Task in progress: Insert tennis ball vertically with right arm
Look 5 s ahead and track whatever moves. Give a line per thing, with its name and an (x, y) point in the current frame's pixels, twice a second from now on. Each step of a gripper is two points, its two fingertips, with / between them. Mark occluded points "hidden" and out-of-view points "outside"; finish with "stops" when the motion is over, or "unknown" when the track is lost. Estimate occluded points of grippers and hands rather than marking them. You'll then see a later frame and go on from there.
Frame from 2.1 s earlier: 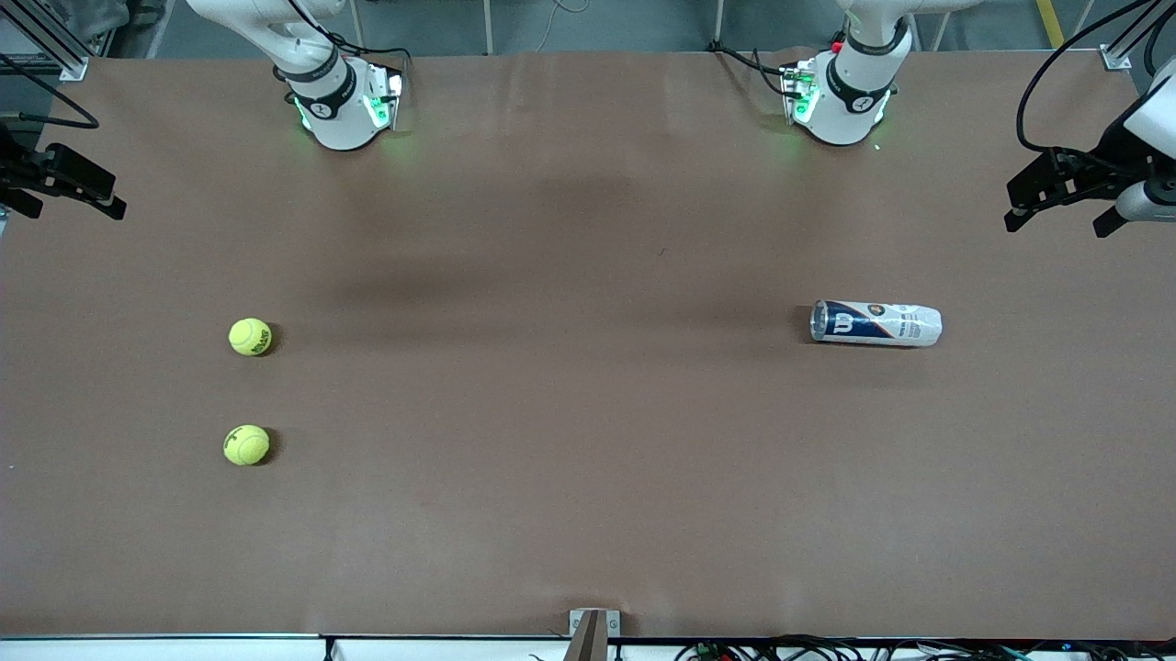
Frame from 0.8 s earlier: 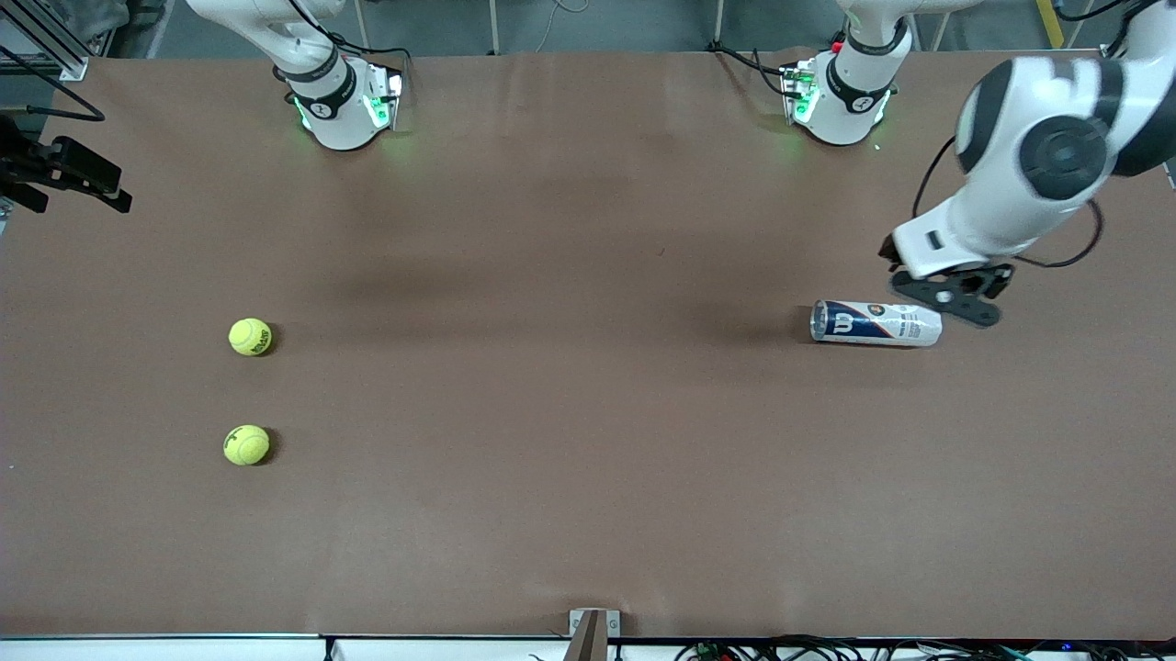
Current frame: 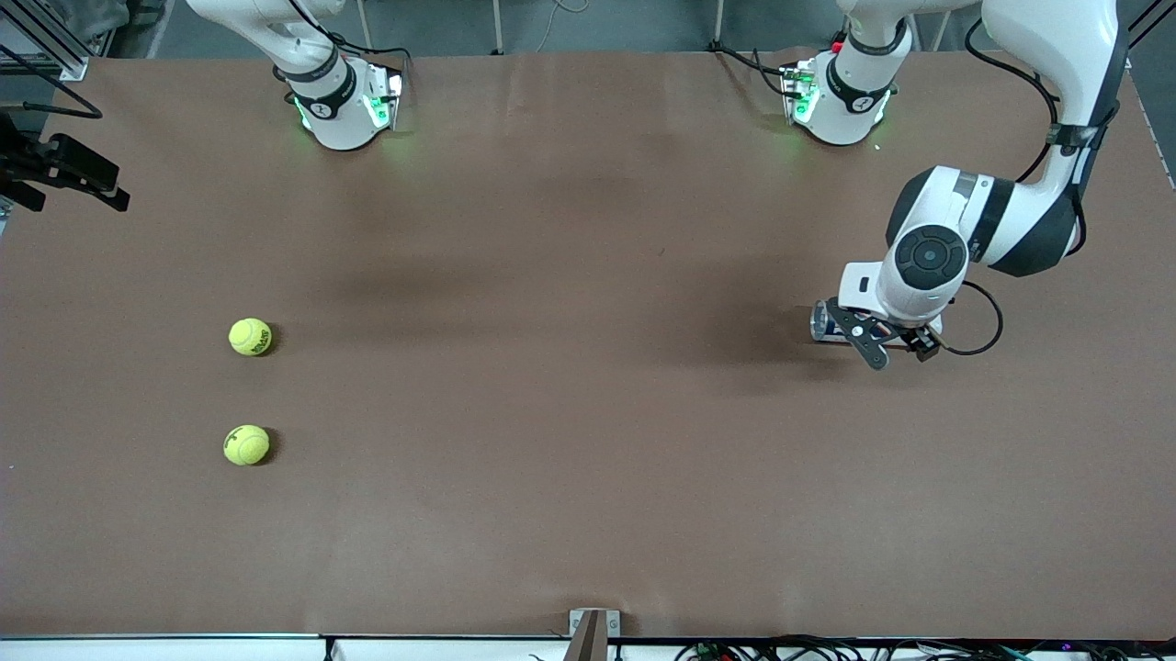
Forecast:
tennis ball can: (876, 323) (876, 323) (876, 324) (876, 325) (876, 325) (876, 325) (876, 325) (876, 327) (876, 339) (849, 366) (775, 378)
robot's left gripper: (877, 304)/(910, 346) (883, 310)/(902, 356) (888, 312)/(900, 358) (889, 305)/(900, 351) (886, 299)/(896, 344) (883, 298)/(891, 343) (885, 301)/(892, 345) (887, 309)/(892, 344) (888, 317)/(892, 348) (858, 354)/(867, 387) (782, 366)/(797, 401)
robot's right gripper: (47, 205)/(125, 205) (38, 203)/(118, 202) (39, 204)/(118, 203) (39, 205)/(119, 205) (58, 259)/(132, 261) (84, 302)/(147, 310) (151, 316)/(204, 322) (188, 315)/(236, 322) (209, 324)/(254, 331) (219, 331)/(263, 339) (222, 333)/(264, 340)

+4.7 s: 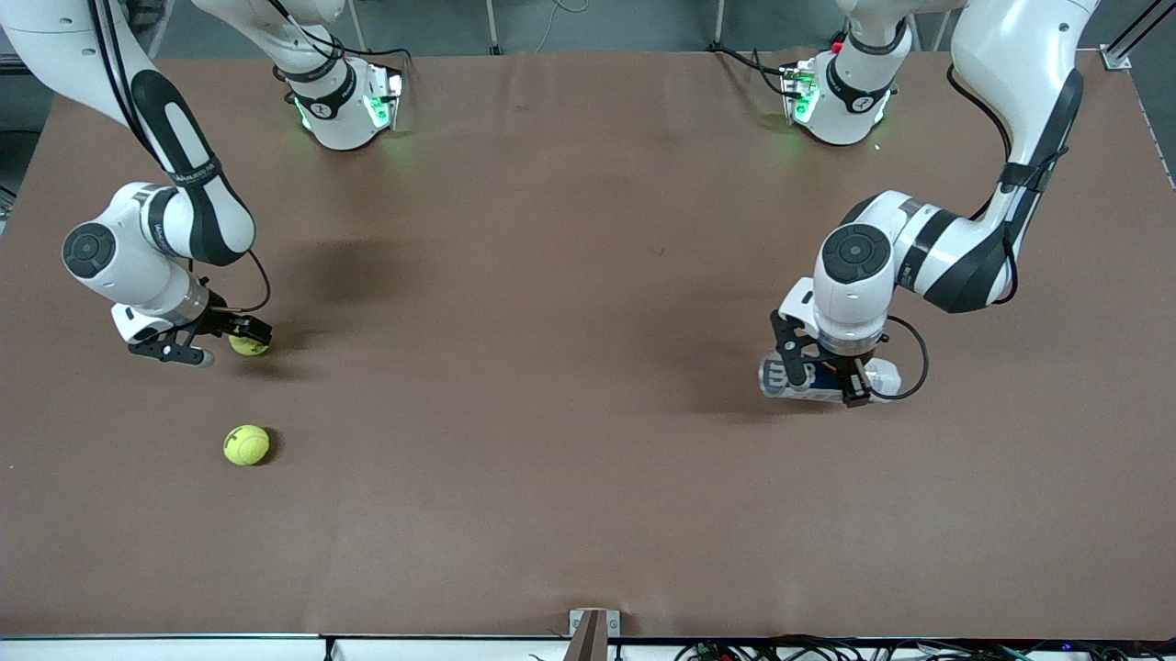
tennis ball can: (831, 378) (736, 378) (641, 377) (559, 375) (532, 365) (524, 358) stops
yellow tennis ball: (250, 336) (247, 337) (243, 339) (237, 341) (243, 337) (288, 322) (342, 314) (391, 314) (440, 314) (480, 315) (503, 323)
robot's left gripper: (835, 364)/(847, 398) (739, 372)/(753, 407) (626, 370)/(640, 405) (556, 366)/(572, 399) (527, 363)/(544, 394) (512, 356)/(529, 385) stops
robot's right gripper: (220, 332)/(264, 339) (230, 335)/(260, 341) (230, 336)/(259, 341) (215, 340)/(245, 345) (214, 337)/(246, 345) (266, 314)/(297, 328) (335, 299)/(364, 319) (380, 288)/(406, 312) (429, 293)/(451, 322) (468, 300)/(488, 331) (487, 310)/(506, 341)

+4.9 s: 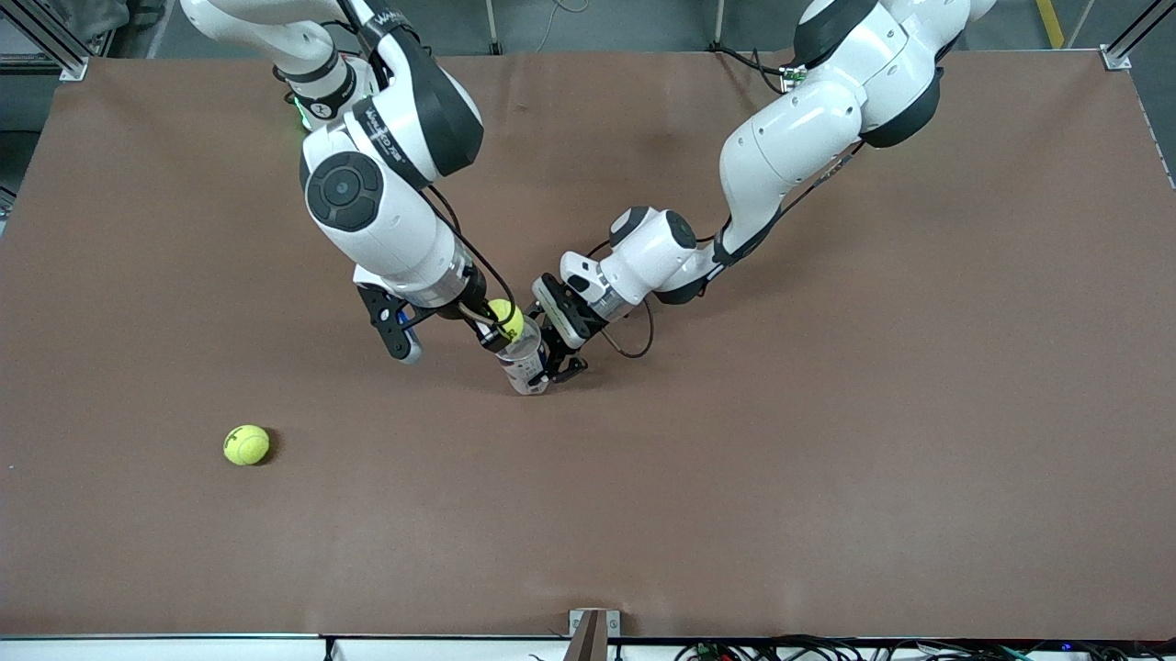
yellow tennis ball: (502, 321) (509, 329) (518, 332) (517, 338) (522, 349) (526, 359) stops
robot's right gripper: (485, 307)/(504, 338) (492, 319)/(511, 349) (504, 319)/(523, 349) (504, 317)/(525, 350) (491, 316)/(520, 361) (391, 336)/(430, 377) (294, 349)/(339, 379) (248, 357)/(293, 378) (239, 360)/(283, 375) (240, 368)/(285, 378) (208, 403)/(258, 407)

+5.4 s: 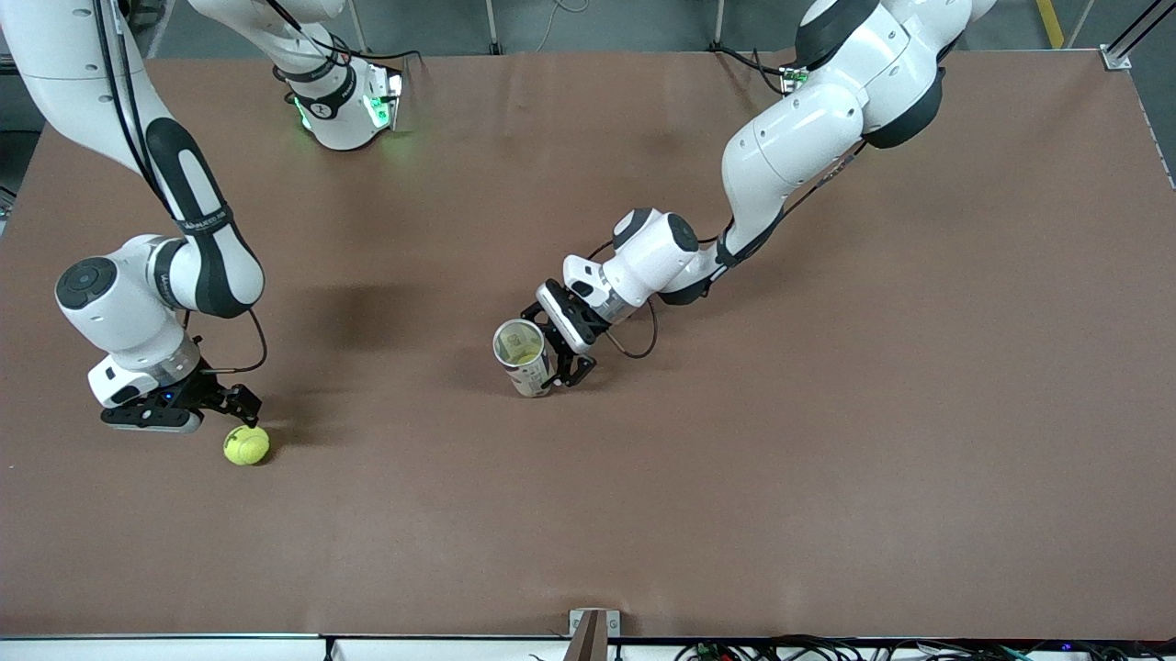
yellow tennis ball: (246, 444) (246, 444) (246, 444) (248, 446) (251, 448) (258, 448) (306, 417) (374, 375) (436, 349) (481, 337) (509, 334)
robot's right gripper: (200, 422)/(250, 424) (205, 436)/(255, 438) (222, 441)/(271, 443) (224, 445)/(268, 446) (230, 448)/(263, 449) (238, 448)/(270, 449) (283, 415)/(314, 422) (362, 367)/(392, 382) (424, 337)/(453, 357) (467, 326)/(494, 349) (496, 318)/(522, 341)

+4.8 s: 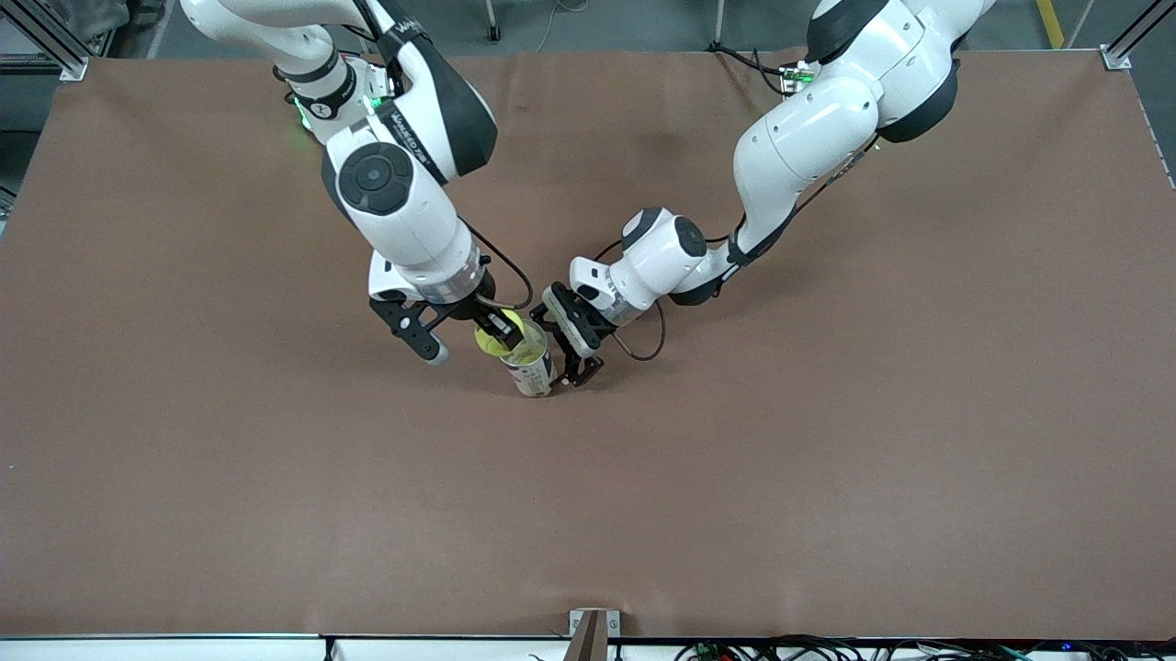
yellow tennis ball: (500, 334) (520, 334) (523, 344) (526, 351) stops
robot's left gripper: (523, 342)/(549, 384) (523, 342)/(549, 384) (526, 346)/(552, 387) (526, 346)/(552, 387) (535, 343)/(560, 384) (555, 340)/(579, 383) (634, 344)/(664, 391) (770, 375)/(817, 417) (865, 379)/(928, 409) (947, 324)/(1027, 341) (1045, 254)/(1133, 259)
robot's right gripper: (484, 320)/(511, 343) (506, 319)/(532, 342) (505, 320)/(534, 347) (492, 320)/(531, 358) (420, 347)/(464, 382) (336, 360)/(385, 389) (271, 363)/(325, 382) (216, 348)/(276, 357) (122, 326)/(189, 329) (83, 323)/(151, 325) (91, 326)/(160, 326)

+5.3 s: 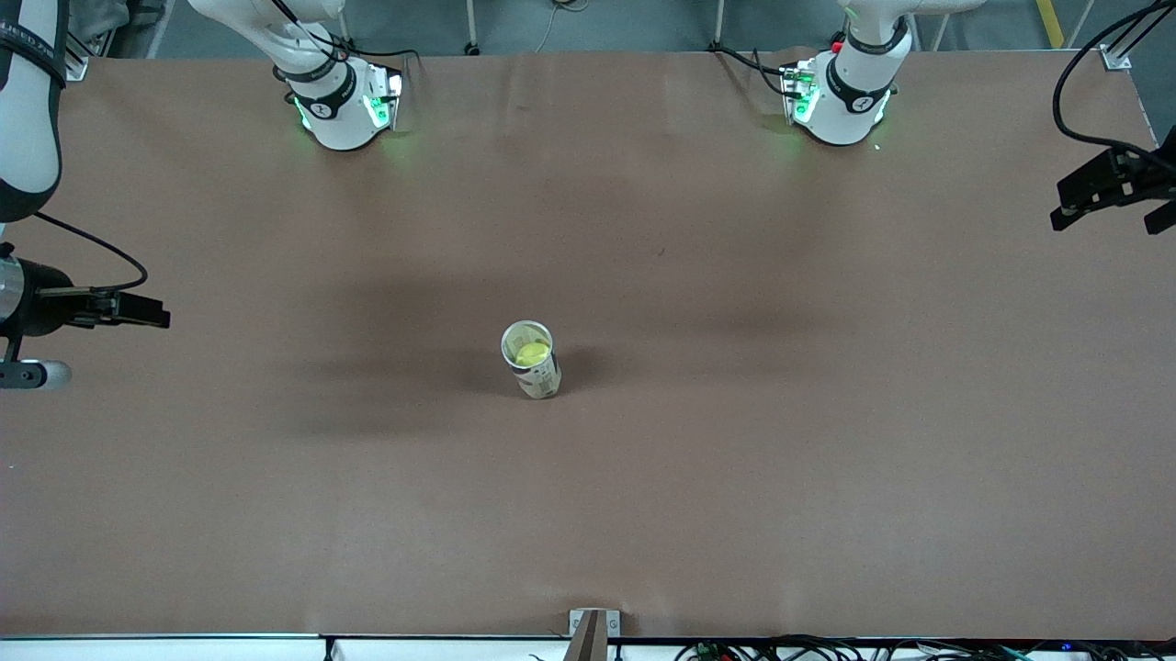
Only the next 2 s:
robot's left gripper: (1054, 224)/(1141, 227) (1043, 194)/(1128, 195) (1011, 198)/(1093, 198) (1016, 204)/(1099, 205) (1012, 210)/(1093, 211)
robot's right gripper: (97, 320)/(166, 319) (105, 301)/(175, 299) (67, 282)/(140, 283) (58, 233)/(133, 233) (35, 211)/(113, 211)

